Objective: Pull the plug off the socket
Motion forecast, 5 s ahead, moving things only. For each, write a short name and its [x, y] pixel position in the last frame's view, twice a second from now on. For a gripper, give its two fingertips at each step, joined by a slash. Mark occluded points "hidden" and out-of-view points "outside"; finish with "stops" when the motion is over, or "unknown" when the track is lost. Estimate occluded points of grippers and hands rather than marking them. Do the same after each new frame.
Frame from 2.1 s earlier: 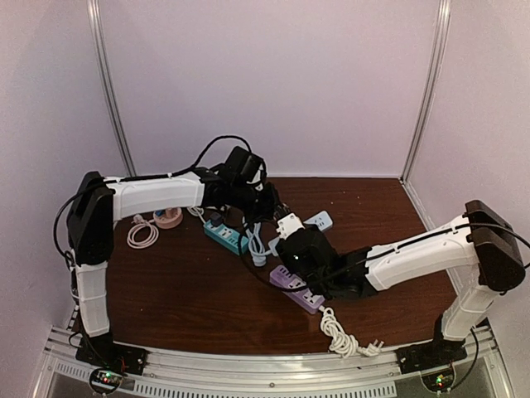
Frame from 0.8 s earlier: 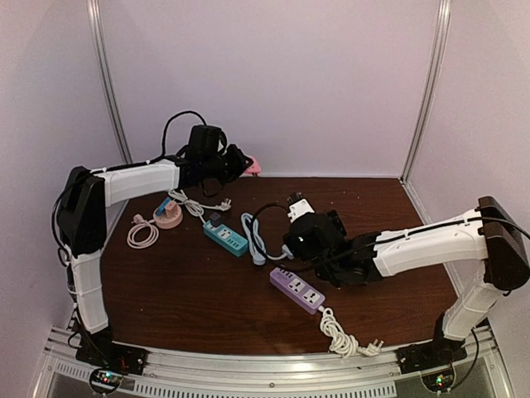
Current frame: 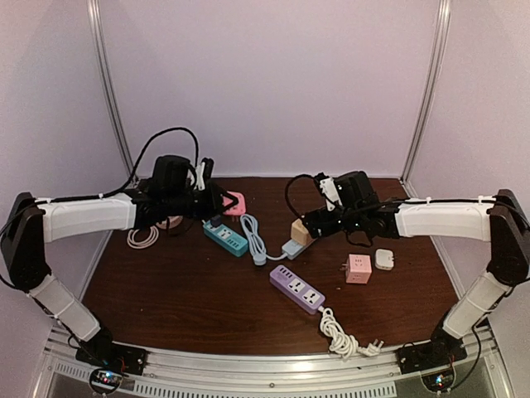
flat pink adapter: [234, 204] [216, 256] [216, 270] [217, 278] [214, 282] stops
robot's left gripper: [233, 203]/[237, 201] [215, 256]/[218, 255] [217, 269]/[220, 268] [210, 274]/[220, 270] [201, 249]/[217, 246] [262, 233]/[270, 231] [286, 237]/[288, 236] [290, 245]/[290, 245] stops
robot's right gripper: [304, 221]/[330, 212] [294, 227]/[316, 215] [296, 234]/[313, 224] [297, 232]/[312, 225] [299, 231]/[316, 226] [299, 232]/[317, 230] stops

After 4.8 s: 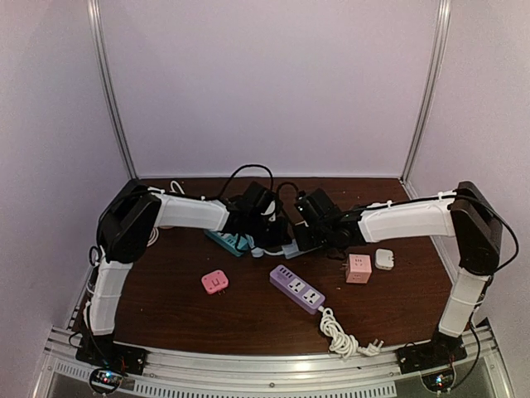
beige cube adapter: [305, 234] [305, 235] [303, 232] [303, 233] [304, 234] [305, 234] [306, 234] [308, 235] [304, 225] [311, 222] [317, 220]
robot's left gripper: [290, 243]/[290, 243] [282, 241]/[286, 241] [282, 225]/[287, 227] [290, 237]/[293, 236] [292, 245]/[294, 244] [292, 246]/[293, 246] [293, 247]/[295, 246] [294, 247]/[295, 247] [295, 246]/[296, 245] [295, 239]/[298, 238] [279, 221]/[282, 221]
robot's right gripper: [297, 236]/[315, 230] [298, 236]/[316, 230] [297, 231]/[314, 227] [296, 234]/[313, 231] [296, 233]/[314, 231] [296, 234]/[314, 232] [296, 236]/[315, 232] [299, 234]/[317, 233] [294, 227]/[312, 223] [313, 209]/[329, 211] [323, 205]/[335, 213]

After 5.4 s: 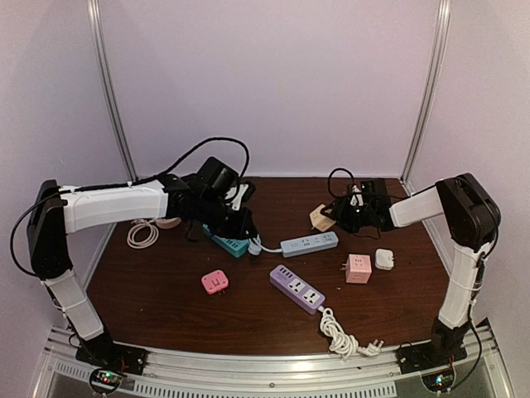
teal power strip: [226, 238] [226, 238] [226, 238] [226, 238] [226, 238] [226, 238] [226, 238] [226, 238] [223, 250] [222, 257] [222, 257]
small black plug: hidden hidden hidden [215, 220] [215, 220] [215, 220] [215, 220] [215, 220] [215, 231] [215, 236] [215, 236]
robot's left gripper: [254, 234]/[257, 234] [239, 232]/[243, 232] [204, 205]/[209, 205] [169, 200]/[175, 199] [156, 204]/[166, 204] [170, 205]/[179, 204] [188, 211]/[196, 208] [209, 213]/[215, 210] [221, 228]/[227, 226] [207, 212]/[216, 210] [205, 229]/[217, 225]
robot's right gripper: [322, 211]/[332, 220] [324, 213]/[338, 224] [331, 211]/[349, 220] [318, 211]/[338, 215] [292, 205]/[313, 207] [241, 204]/[261, 199] [219, 217]/[235, 209] [235, 209]/[253, 201] [247, 218]/[264, 210] [247, 232]/[264, 225] [253, 233]/[270, 227]

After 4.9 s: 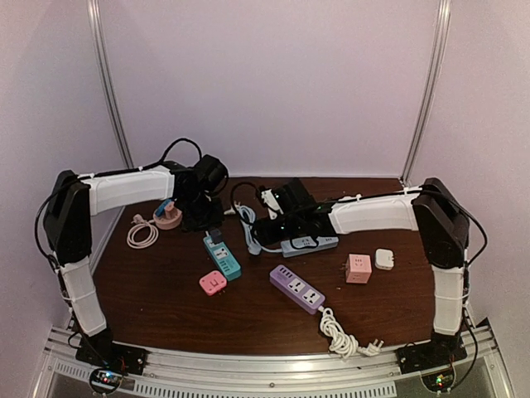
small black plug: [215, 236] [215, 236] [216, 236] [220, 232] [220, 231] hidden hidden hidden [153, 268] stops
robot's left gripper: [207, 228]/[217, 226] [207, 235]/[220, 229] [214, 236]/[222, 232] [217, 232]/[225, 229] [207, 223]/[216, 220] [148, 244]/[157, 244] [142, 260]/[151, 261] [146, 265]/[159, 267] [155, 251]/[183, 254] [157, 209]/[186, 205] [159, 192]/[179, 190]
robot's right gripper: [251, 234]/[269, 228] [255, 229]/[273, 223] [254, 232]/[269, 227] [240, 254]/[240, 254] [242, 252]/[243, 252] [255, 222]/[259, 221] [259, 226]/[264, 225] [261, 229]/[266, 227] [262, 228]/[268, 226] [256, 226]/[274, 222] [257, 227]/[276, 222]

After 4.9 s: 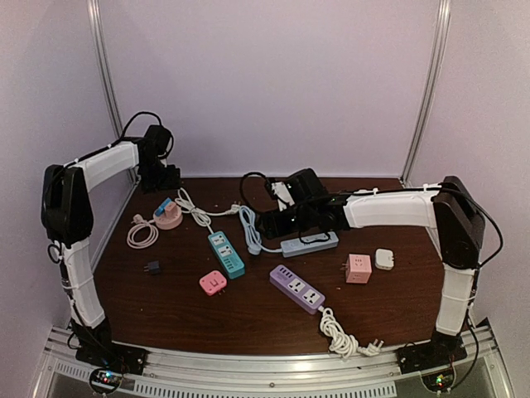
round pink socket: [168, 216] [168, 216] [168, 216] [163, 217] [158, 219] [156, 220] [173, 228] [189, 238] [198, 250] [203, 255] [202, 256]
bright blue adapter: [162, 207] [162, 207] [162, 207] [156, 209] [152, 210] [148, 211] [163, 220] [177, 230] [185, 241] [189, 246] [188, 247]
robot's left gripper: [156, 191]/[178, 188] [156, 196]/[176, 195] [154, 201]/[172, 200] [156, 201]/[166, 200] [149, 202]/[161, 202] [150, 203]/[155, 204] [155, 206]/[159, 204] [174, 221]/[178, 219] [187, 234]/[191, 232] [186, 239]/[190, 237] [187, 238]/[191, 237]
robot's right gripper: [257, 227]/[276, 222] [260, 229]/[279, 224] [262, 232]/[281, 228] [263, 232]/[282, 227] [263, 233]/[282, 228] [264, 234]/[282, 229] [263, 234]/[282, 229] [260, 233]/[278, 229] [218, 230]/[235, 226] [206, 242]/[209, 241] [206, 244]/[206, 244]

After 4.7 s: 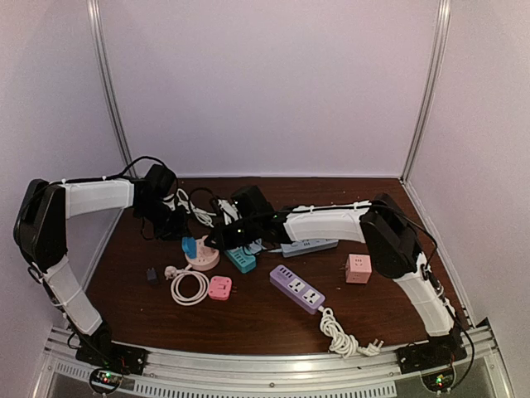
round pink socket: [203, 255] [202, 257] [201, 258] [204, 259] [209, 263] stops
bright blue adapter: [189, 246] [188, 247] [187, 248] [190, 249] [193, 253] [195, 252] [195, 252] [193, 252] [193, 252] [184, 249] [165, 238]
robot's left gripper: [187, 239]/[191, 237] [186, 239]/[190, 237] [186, 239]/[190, 237] [189, 238]/[193, 236] [190, 245]/[193, 242] [192, 243]/[195, 240] [193, 242]/[196, 239] [191, 243]/[193, 240] [190, 240]/[193, 237] [179, 239]/[183, 236] [155, 213]/[159, 212]
robot's right gripper: [206, 244]/[207, 244] [206, 244]/[206, 244] [206, 242]/[206, 242] [205, 241]/[205, 241] [205, 243]/[205, 243] [205, 242]/[205, 242] [205, 242]/[205, 242] [204, 241]/[204, 241] [204, 242]/[204, 242] [205, 241]/[205, 241] [209, 237]/[224, 235]

